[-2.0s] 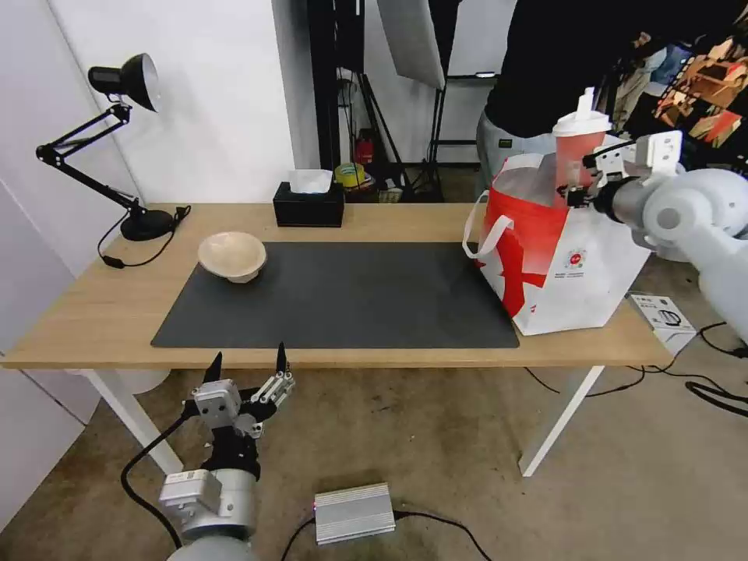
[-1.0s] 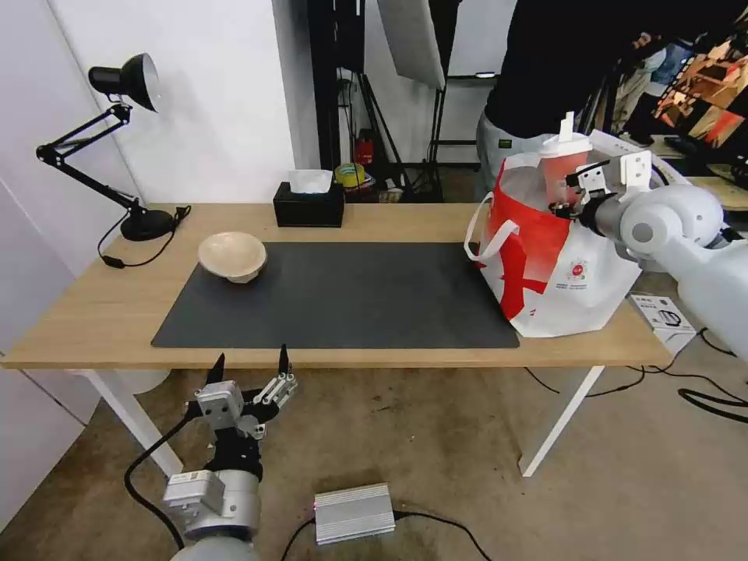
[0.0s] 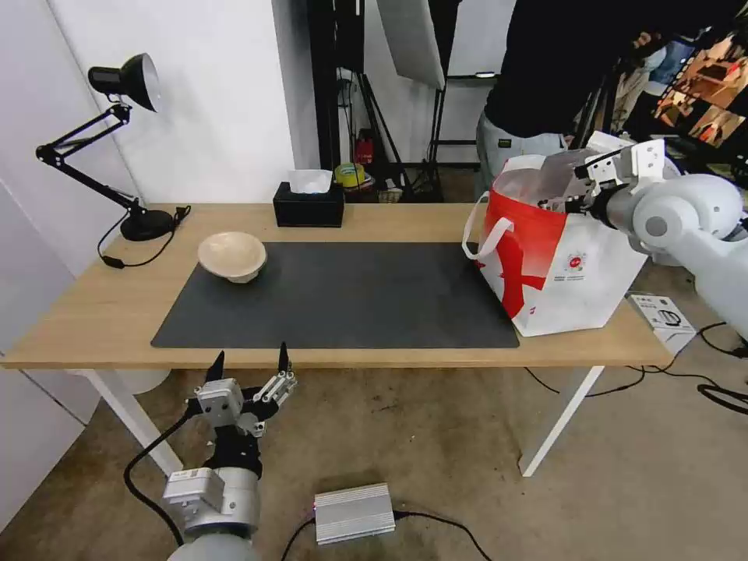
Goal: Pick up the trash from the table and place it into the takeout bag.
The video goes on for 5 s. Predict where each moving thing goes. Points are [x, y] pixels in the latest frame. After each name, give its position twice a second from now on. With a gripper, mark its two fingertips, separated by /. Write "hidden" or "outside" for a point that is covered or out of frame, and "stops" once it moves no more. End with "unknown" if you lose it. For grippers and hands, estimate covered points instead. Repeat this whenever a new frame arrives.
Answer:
robot's left gripper: [221, 357]/[285, 346] [221, 358]/[285, 347] [219, 359]/[283, 349] [214, 359]/[279, 348] [210, 360]/[276, 349] [213, 363]/[279, 352] [209, 366]/[277, 355] stops
robot's right gripper: [590, 191]/[539, 203] [590, 185]/[537, 197] [612, 128]/[549, 135] [646, 116]/[575, 124] [651, 140]/[578, 138] [638, 223]/[569, 213] [612, 304]/[548, 290] [575, 352]/[512, 342] [561, 361]/[499, 356] [544, 363]/[482, 367] [544, 365]/[482, 368]

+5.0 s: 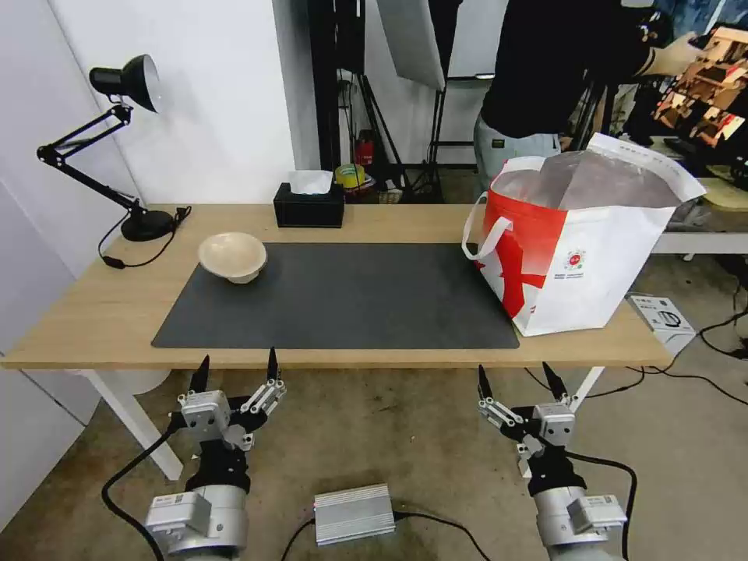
robot's left gripper: [206, 362]/[274, 351] [194, 337]/[255, 318] [215, 325]/[255, 293] [223, 301]/[246, 257] [220, 303]/[244, 259] [211, 293]/[235, 251] [223, 287]/[248, 247] [229, 286]/[254, 248] [237, 272]/[260, 235] [222, 271]/[245, 234] [223, 268]/[246, 230]

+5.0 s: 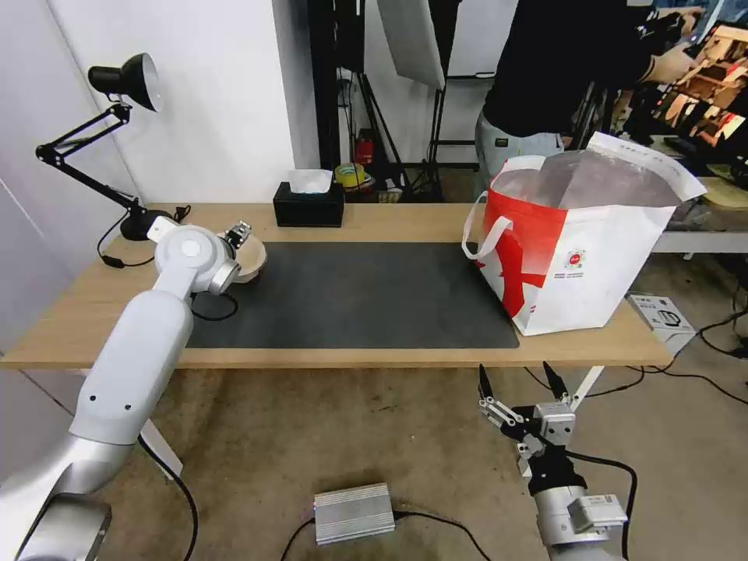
beige disposable bowl: [233, 256] [233, 256] [233, 256] [233, 256] [233, 256] [234, 256] [236, 256] [242, 254] [258, 230] [291, 183] [340, 143]
robot's left gripper: [223, 268]/[246, 230] [206, 273]/[229, 234] [202, 287]/[224, 249] [218, 285]/[240, 248] [222, 283]/[244, 247] [228, 280]/[249, 245] [231, 276]/[245, 252] [236, 270]/[239, 265] [241, 253]/[241, 253] [276, 202]/[276, 202] [325, 160]/[326, 160]

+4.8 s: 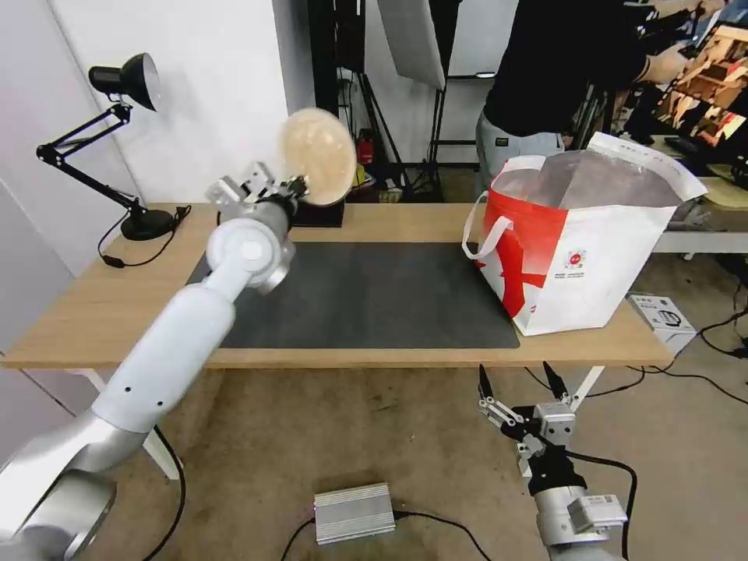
beige disposable bowl: [317, 157] [375, 126] [430, 116] [467, 108] [494, 113] [523, 119] [548, 125] [551, 146] [547, 158] [549, 175] [555, 215]
robot's left gripper: [303, 176]/[303, 176] [361, 144]/[361, 144] [410, 139]/[410, 139] [442, 128]/[443, 128] [468, 133]/[468, 133] [494, 139]/[494, 139] [518, 143]/[518, 143] [518, 161]/[518, 161] [515, 172]/[515, 172] [515, 176]/[516, 176] [508, 171]/[534, 174]

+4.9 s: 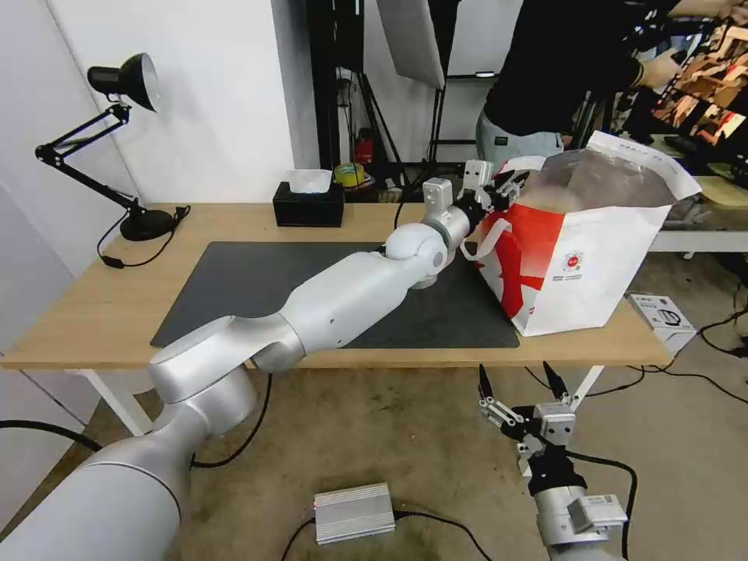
robot's left gripper: [511, 173]/[530, 174] [500, 166]/[546, 174] [446, 114]/[499, 120] [336, 135]/[391, 142] [279, 226]/[335, 236] [243, 290]/[305, 299] [219, 358]/[284, 361] [208, 386]/[274, 385] [200, 377]/[267, 375] stops

